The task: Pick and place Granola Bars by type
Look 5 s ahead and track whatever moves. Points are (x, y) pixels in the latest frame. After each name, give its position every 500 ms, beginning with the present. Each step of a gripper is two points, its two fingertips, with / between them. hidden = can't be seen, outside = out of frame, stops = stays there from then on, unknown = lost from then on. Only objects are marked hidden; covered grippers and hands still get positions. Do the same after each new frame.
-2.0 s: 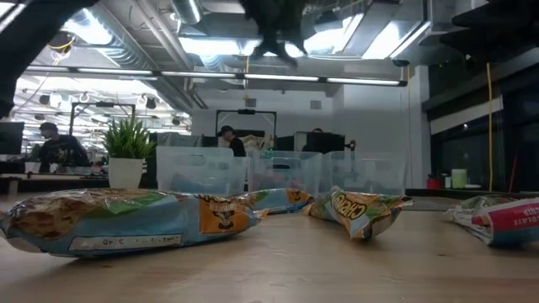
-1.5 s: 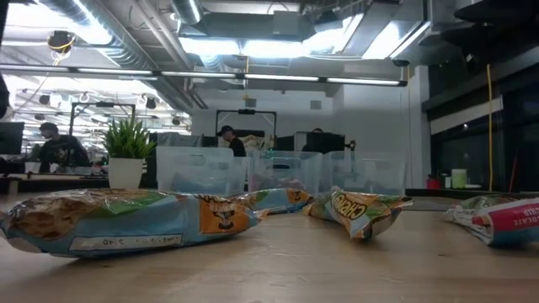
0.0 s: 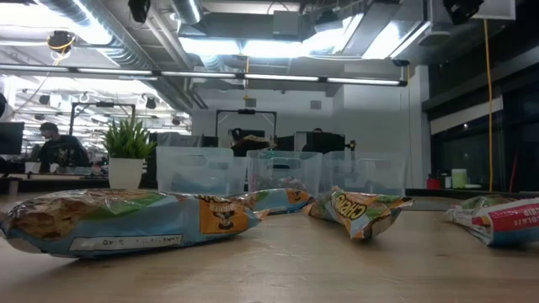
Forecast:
red chocolate chip granola bar: (500, 221) (500, 221) (500, 221) (500, 221) (496, 219) (464, 177) (426, 119) hidden hidden (293, 80) (283, 142)
robot's left gripper: outside outside outside outside outside outside outside outside (181, 1)/outside stops
robot's right gripper: outside outside outside/(461, 99) outside/(433, 147) outside/(448, 213) (485, 185)/(459, 183) (391, 34)/(385, 36) outside outside (288, 74)/(288, 75) (286, 131)/(286, 131)

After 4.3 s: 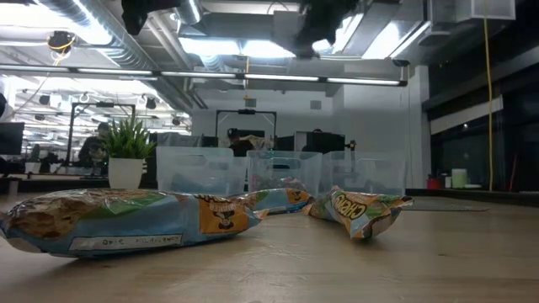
red chocolate chip granola bar: (301, 49) (282, 128) (284, 164) (282, 173) stops
robot's left gripper: (181, 2)/outside (182, 2)/outside (181, 2)/outside (180, 1)/outside (174, 10)/outside stops
robot's right gripper: (294, 40)/(294, 42) (285, 122)/(285, 123) (286, 131)/(287, 133) (297, 62)/(299, 73) outside outside outside outside outside outside outside

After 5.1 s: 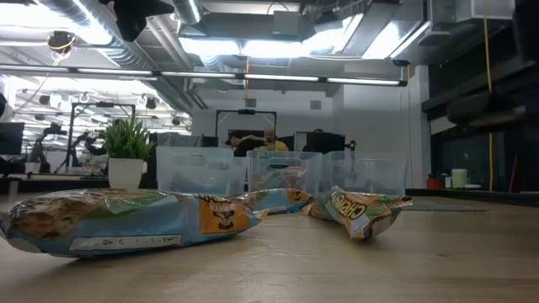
red and green granola bar: hidden (440, 114) (333, 10) (323, 4) (316, 15) (300, 80) (290, 113) (285, 137) (283, 161) (281, 175) (281, 175)
robot's left gripper: (174, 8)/outside (174, 8)/outside (174, 8)/outside (174, 8)/outside (176, 13)/outside (177, 16)/outside (177, 17)/(176, 1) (177, 17)/(176, 1) (177, 17)/(175, 0) (178, 17)/outside (194, 26)/(190, 7)
robot's right gripper: outside (452, 81)/(440, 85) outside outside (313, 16)/(314, 18) (301, 74)/(302, 76) (294, 113)/(294, 114) (289, 115)/(291, 118) (311, 61)/(314, 74) outside outside

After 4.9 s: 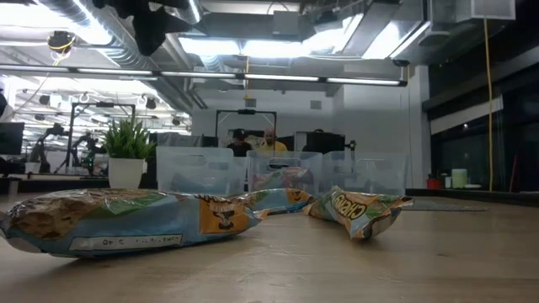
blue and orange Chewy granola bar: (268, 201) (268, 201) (268, 201) (268, 201) (270, 201) (270, 143) hidden hidden (299, 1) (338, 2) (353, 3)
robot's left gripper: (191, 26)/(188, 8) (214, 51)/(210, 31) (246, 133)/(248, 116) (279, 173)/(291, 158) (264, 211)/(279, 207) (268, 185)/(270, 184) (275, 13)/(277, 11) outside outside outside outside

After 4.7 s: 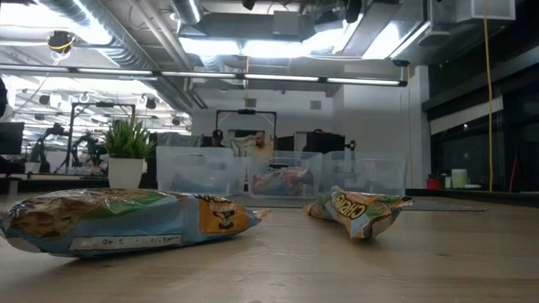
blue and orange Chewy granola bar: (352, 3) (353, 3) (354, 3) (355, 21) (354, 50) (349, 95) (343, 141) (346, 160) (350, 174) (354, 184) (354, 184)
robot's right gripper: outside outside outside outside (350, 27)/(352, 30) (338, 94)/(339, 96) (335, 127)/(337, 128) (338, 93)/(344, 98) outside outside outside

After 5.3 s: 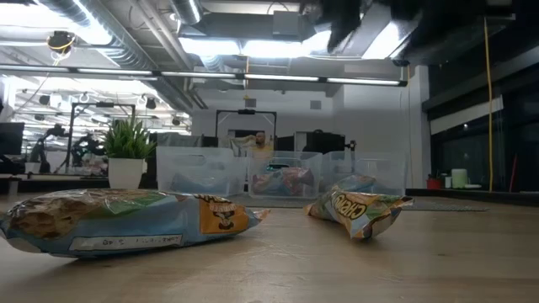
blue and orange Chewy granola bar: (358, 212) (363, 213) (369, 214) (331, 170) (285, 102) hidden hidden (364, 20) (366, 51) (363, 133) (364, 159)
robot's right gripper: (400, 25)/(329, 25) (385, 160)/(312, 139) (398, 212)/(325, 193) (345, 185)/(336, 183) (266, 30)/(264, 32) outside outside (358, 17)/(358, 18) (357, 46)/(357, 47) (358, 128)/(358, 129) (356, 129)/(356, 131)

